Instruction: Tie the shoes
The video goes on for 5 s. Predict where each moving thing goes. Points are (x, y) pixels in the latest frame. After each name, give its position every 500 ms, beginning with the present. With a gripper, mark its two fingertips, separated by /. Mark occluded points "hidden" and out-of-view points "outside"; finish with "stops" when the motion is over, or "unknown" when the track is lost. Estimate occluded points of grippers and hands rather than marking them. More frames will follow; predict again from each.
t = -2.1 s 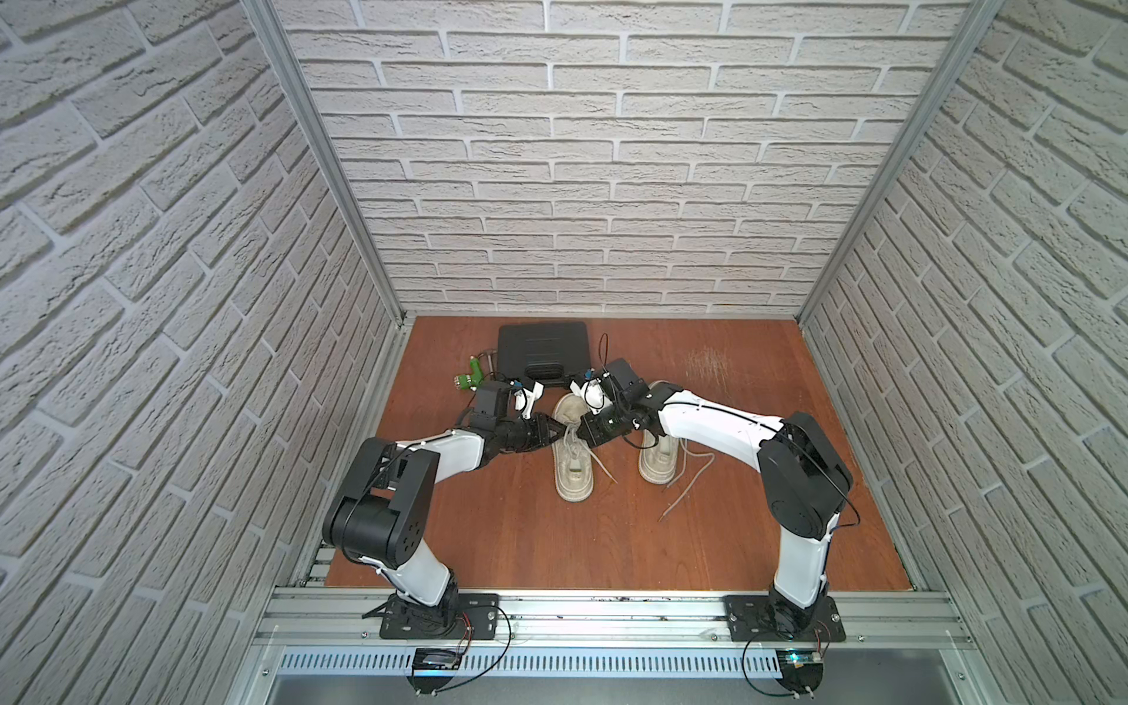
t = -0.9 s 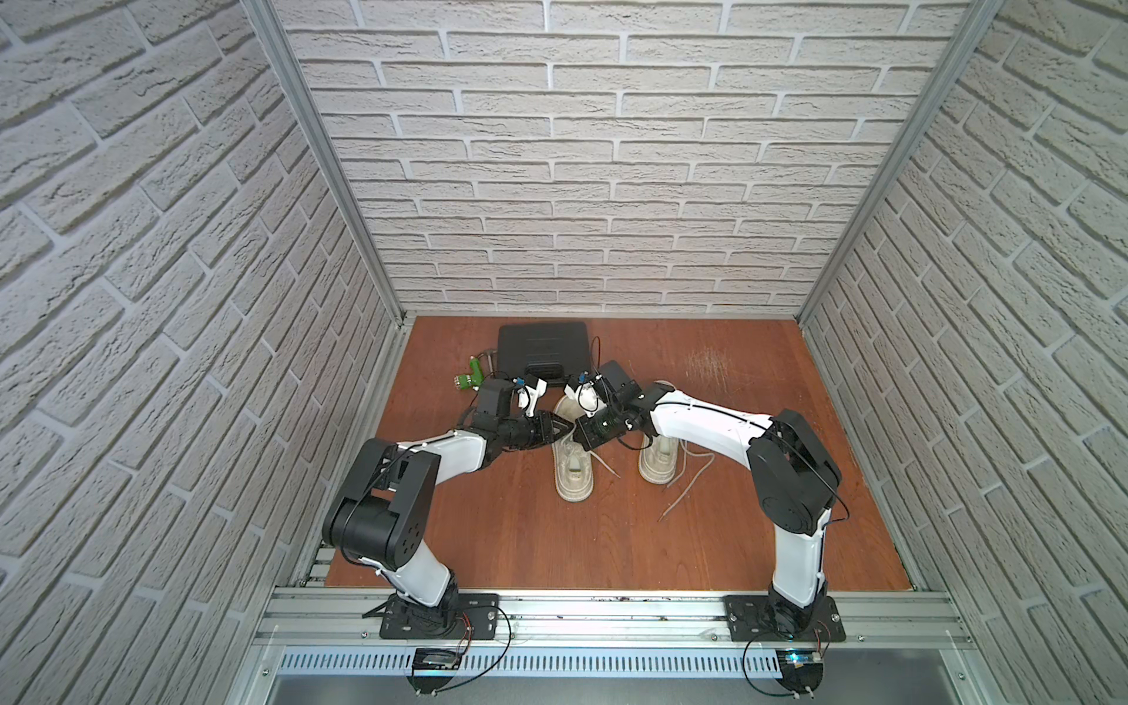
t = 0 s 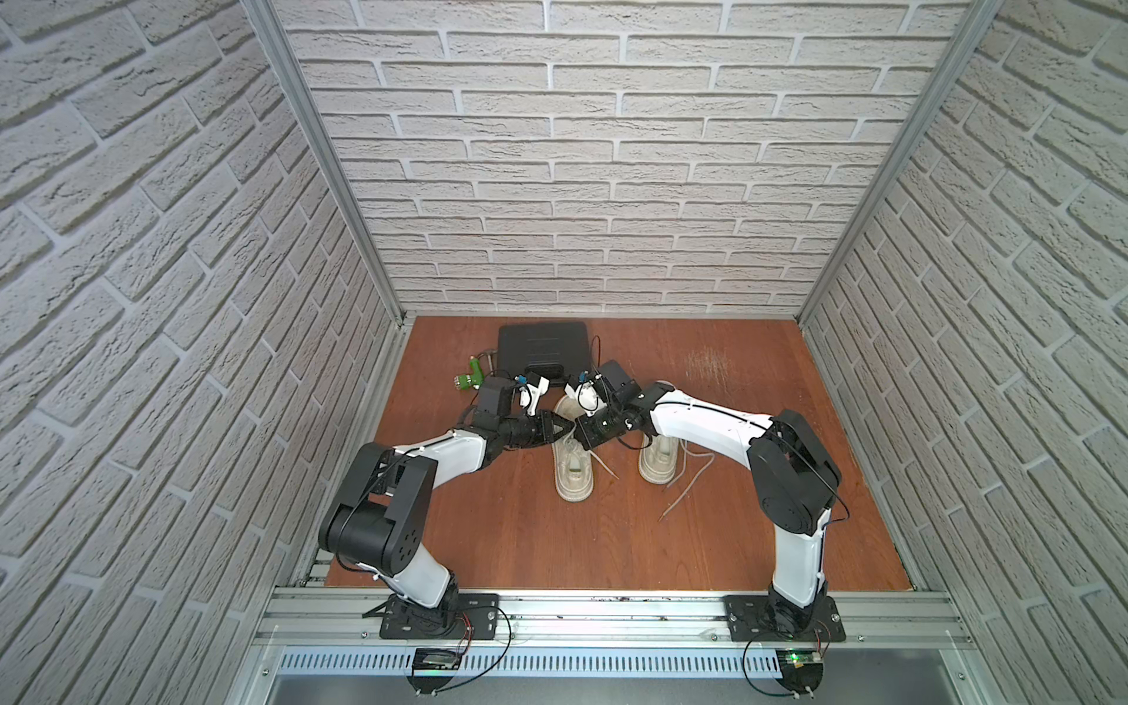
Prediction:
robot's left gripper: (570, 429)/(575, 427) (571, 428)/(576, 427) (572, 428)/(576, 427) (574, 426)/(574, 426) (571, 428)/(572, 428) (571, 428)/(572, 428) (571, 428)/(571, 428) (561, 429)/(562, 429) (551, 430)/(551, 430) (541, 430)/(542, 430) (536, 432)/(536, 431)
robot's right gripper: (575, 437)/(575, 437) (576, 437)/(576, 437) (576, 434)/(576, 434) (577, 432)/(577, 432) (582, 432)/(594, 428) (564, 453)/(577, 448) (570, 450)/(572, 449) (584, 439)/(584, 439) (606, 435)/(606, 435) (617, 434)/(617, 434) (623, 434)/(624, 434)

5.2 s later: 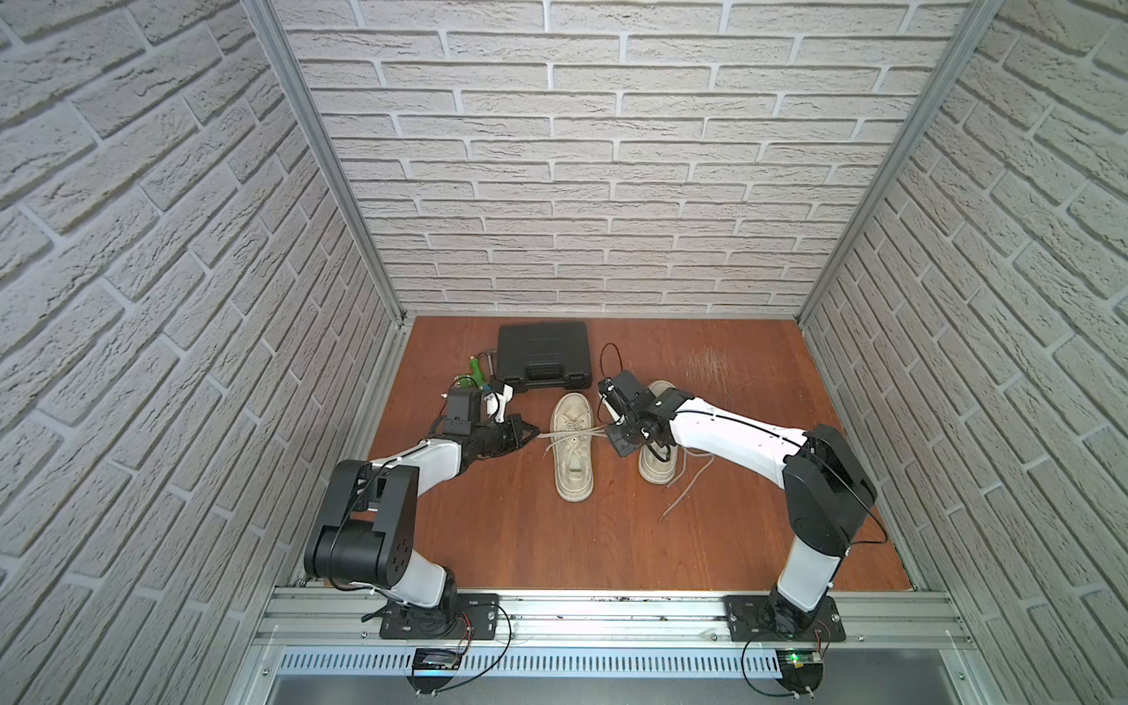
beige lace-up shoe: (573, 448) (573, 448) (573, 448) (573, 448) (573, 448) (549, 450) (522, 455) stops
beige lace-up shoe: (659, 434) (659, 434) (659, 434) (659, 434) (659, 434) (659, 434) (657, 435) (640, 444) (606, 465) stops
robot's left gripper: (536, 432)/(537, 431) (536, 431)/(536, 431) (522, 426)/(536, 422) (551, 433)/(575, 439) (565, 435)/(583, 443) (530, 438)/(535, 439) (508, 440)/(526, 444) (507, 426)/(533, 431) (520, 426)/(545, 433) (584, 410)/(604, 425) (632, 418)/(641, 437)
robot's right gripper: (625, 434)/(625, 434) (627, 434)/(628, 434) (619, 432)/(644, 420) (654, 409)/(685, 401) (657, 418)/(689, 412) (668, 427)/(696, 424) (660, 431)/(677, 430) (643, 441)/(644, 441) (600, 451)/(622, 445) (674, 436)/(702, 437) (691, 441)/(718, 447)

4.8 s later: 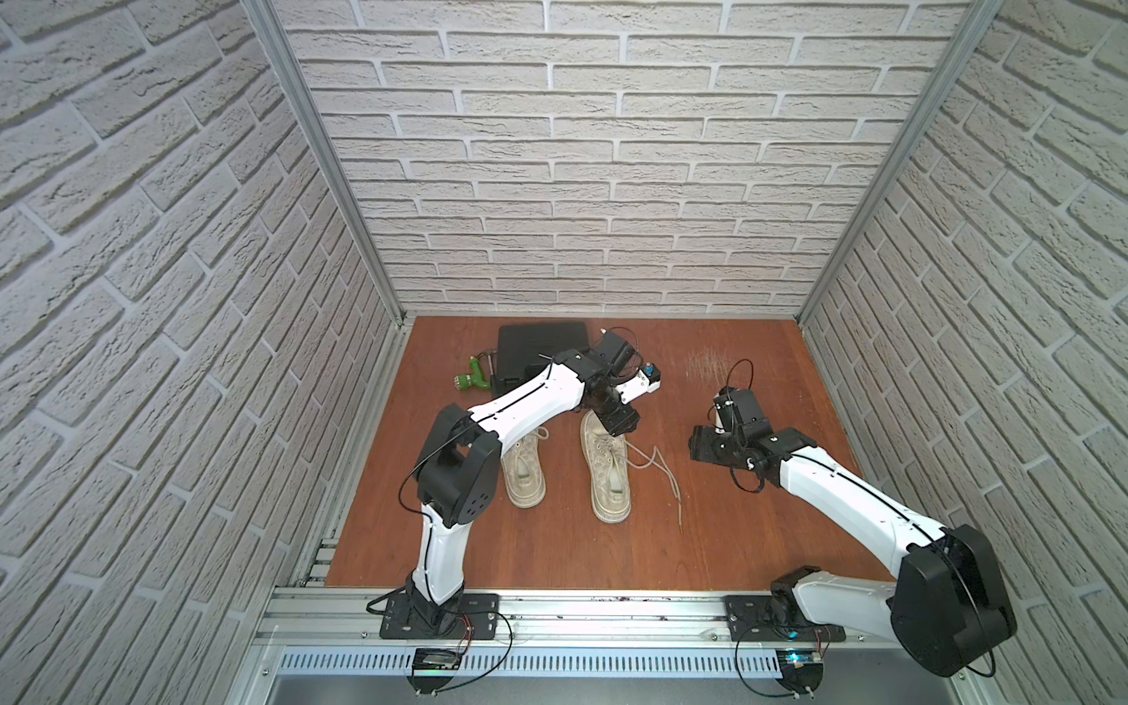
robot's left gripper: (620, 410)/(633, 429) (634, 431)/(639, 449) (640, 450)/(642, 462) (636, 447)/(636, 448) (618, 435)/(618, 436) (570, 410)/(572, 411) (577, 408)/(578, 409) (583, 408)/(584, 409) (582, 406)/(588, 412) (567, 396)/(590, 418) (578, 398)/(597, 421)
robot's right gripper: (690, 443)/(716, 449) (695, 441)/(721, 448) (697, 438)/(723, 445) (685, 440)/(706, 446) (645, 446)/(662, 454) (649, 434)/(668, 439) (640, 402)/(663, 389) (595, 426)/(607, 404) (599, 406)/(599, 406) (621, 407)/(621, 407) (624, 407)/(624, 407)

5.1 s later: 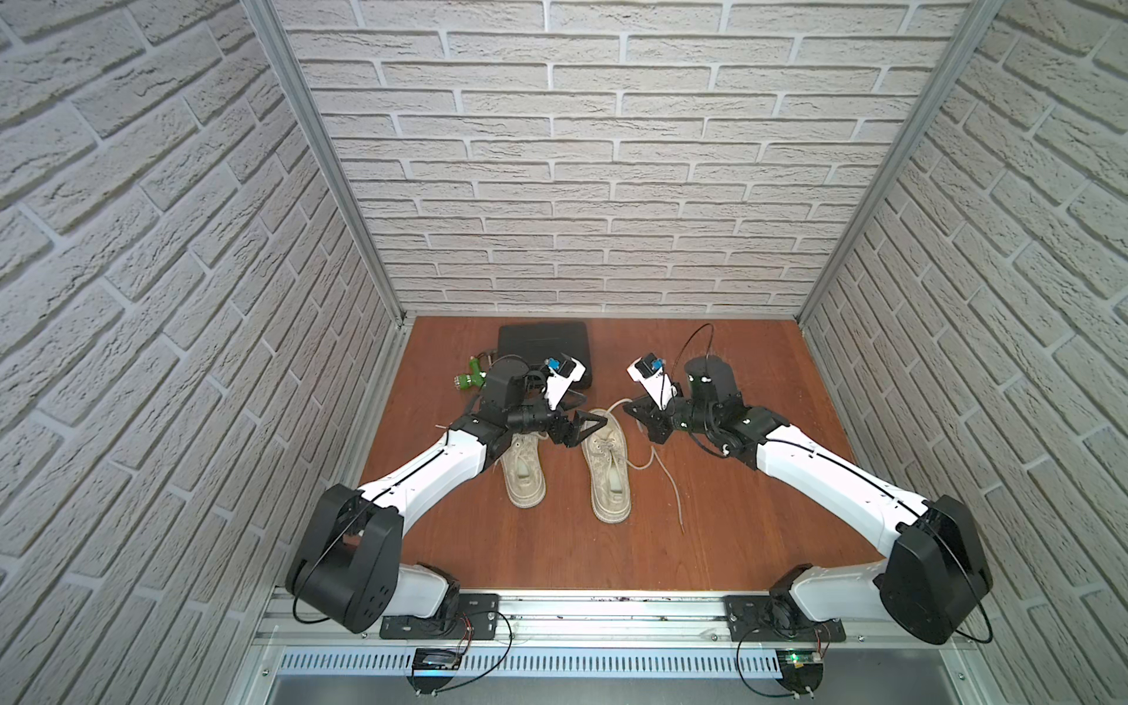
robot's left gripper: (587, 400)/(605, 422) (607, 416)/(609, 419) (585, 405)/(586, 405) (587, 408)/(588, 408) (590, 408)/(591, 409) (591, 409)/(593, 410) (591, 409)/(596, 411) (597, 412)/(602, 416) (604, 413)/(609, 419) (607, 412)/(612, 418) (612, 416)/(617, 422)
robot's right gripper: (624, 408)/(624, 408) (627, 405)/(627, 405) (650, 415)/(672, 406) (681, 487)/(703, 481) (666, 499)/(685, 495) (671, 488)/(671, 488) (664, 453)/(664, 453) (636, 394)/(636, 394) (623, 389)/(623, 389) stops

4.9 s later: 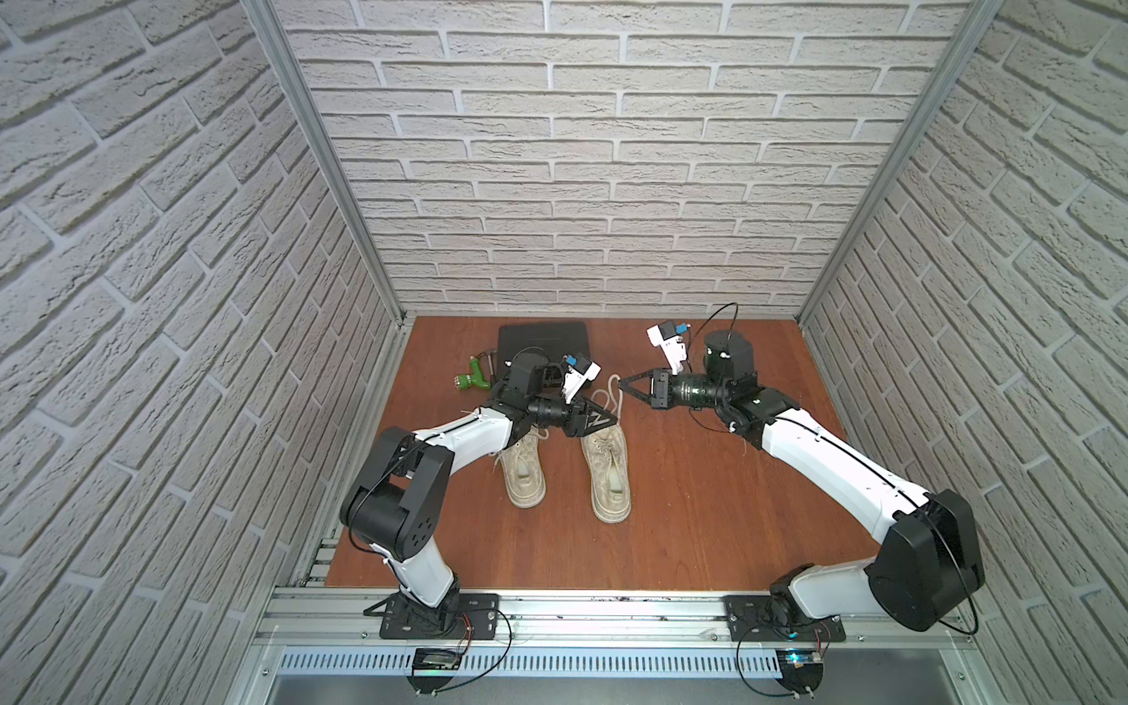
robot's right gripper: (620, 385)/(620, 385) (619, 384)/(619, 384) (619, 369)/(619, 369) (613, 384)/(627, 379) (645, 408)/(664, 400) (617, 427)/(631, 419) (610, 414)/(612, 413) (633, 412)/(634, 412) (634, 435)/(634, 435) (615, 437)/(615, 437) (611, 436)/(612, 436)

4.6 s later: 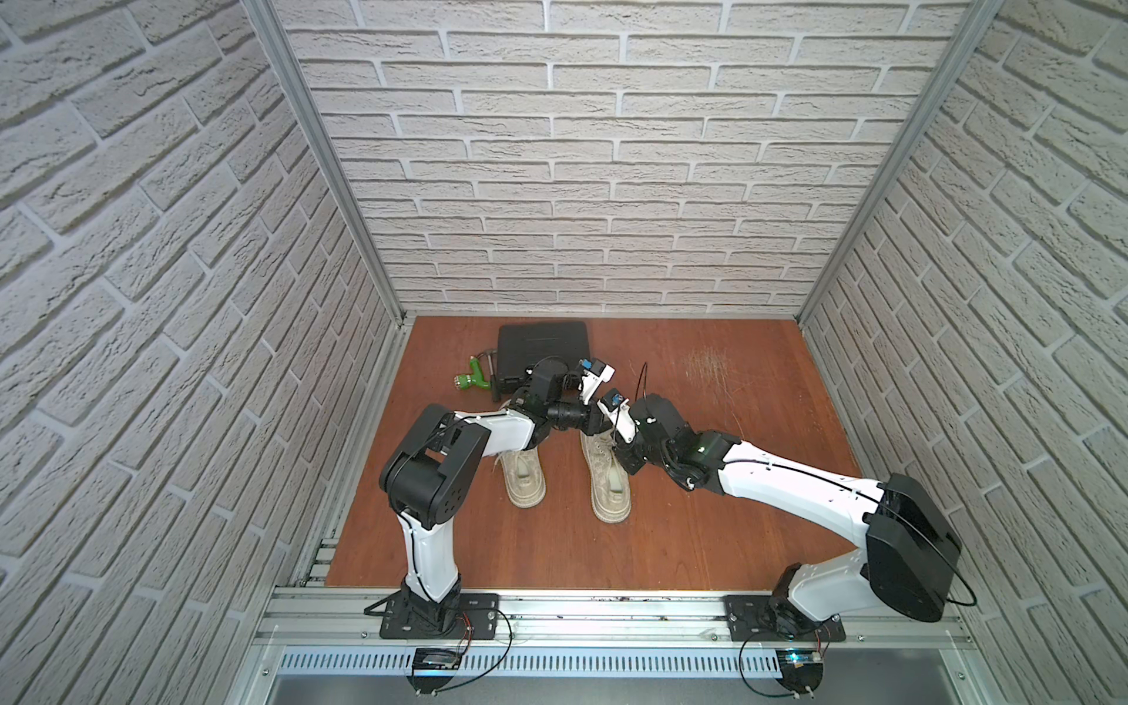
robot's left gripper: (628, 418)/(629, 419) (627, 420)/(628, 421) (628, 422)/(629, 422) (623, 419)/(624, 419) (615, 421)/(616, 421) (608, 421)/(609, 422) stops
robot's right gripper: (613, 436)/(613, 436) (613, 437)/(613, 437) (618, 441)/(618, 441) (609, 449)/(616, 440) (607, 454)/(621, 438) (629, 448)/(645, 434) (629, 461)/(641, 456) (622, 462)/(631, 457) (619, 463)/(626, 459) (616, 463)/(622, 461) (626, 465)/(626, 465)

